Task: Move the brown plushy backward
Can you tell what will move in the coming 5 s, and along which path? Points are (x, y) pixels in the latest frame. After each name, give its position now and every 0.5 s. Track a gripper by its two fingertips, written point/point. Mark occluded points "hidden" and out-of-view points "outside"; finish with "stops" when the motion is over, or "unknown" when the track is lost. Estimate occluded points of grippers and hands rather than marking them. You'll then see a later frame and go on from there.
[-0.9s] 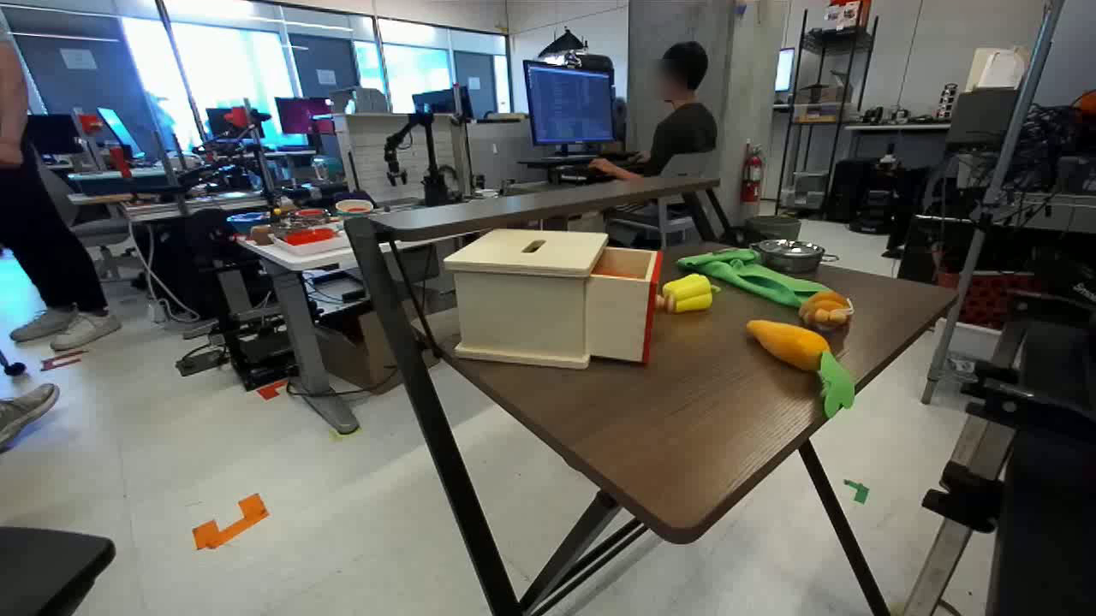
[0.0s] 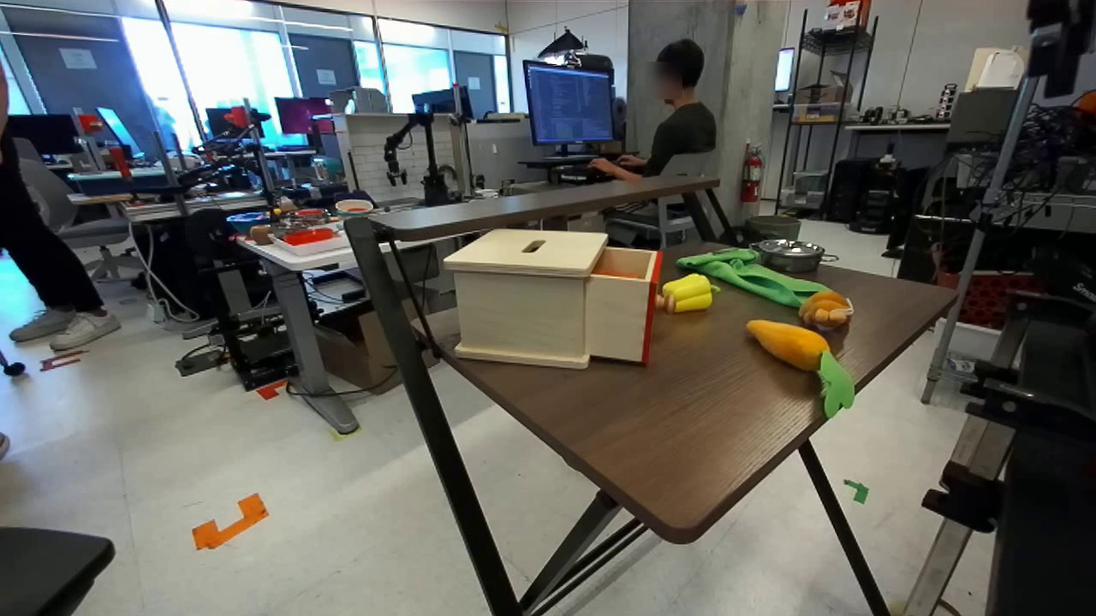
brown plush toy: (825, 310) (825, 310) (825, 310) (825, 310) (827, 310) (829, 310) (812, 249) (770, 221) (719, 207) (689, 239) (673, 253)
gripper: (1060, 95)/(1045, 78) (927, 182)/(885, 178) (883, 242)/(836, 245) (867, 294)/(820, 302) (836, 317)/(801, 324) (812, 319)/(805, 320) (802, 266)/(797, 265) (761, 208)/(756, 207) (713, 219)/(708, 218) (683, 250)/(678, 249) (671, 262)/(661, 259)

